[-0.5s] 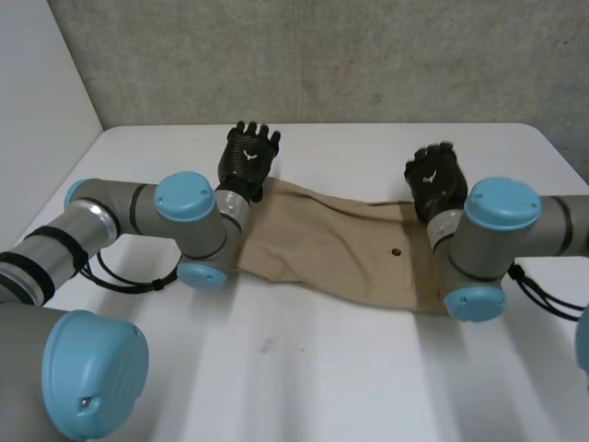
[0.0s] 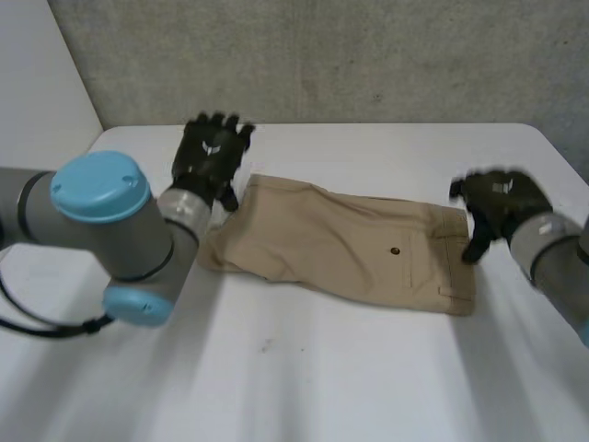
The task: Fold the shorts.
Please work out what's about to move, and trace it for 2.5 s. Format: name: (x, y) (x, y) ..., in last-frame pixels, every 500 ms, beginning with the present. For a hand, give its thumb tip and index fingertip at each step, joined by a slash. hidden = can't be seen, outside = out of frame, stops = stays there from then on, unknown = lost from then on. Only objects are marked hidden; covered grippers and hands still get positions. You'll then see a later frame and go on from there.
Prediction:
khaki shorts: (342, 245) (348, 243) (379, 252) (318, 267) stops
left black robot hand: (233, 207)/(251, 126) (222, 281)/(238, 199) (200, 281)/(215, 194) (192, 261)/(205, 170) (287, 250)/(300, 167) (276, 281)/(291, 199)
right black robot hand: (467, 260)/(453, 192) (463, 292)/(456, 253) (495, 219)/(469, 180) (294, 319)/(221, 266) (354, 249)/(327, 173) (379, 253)/(351, 180)

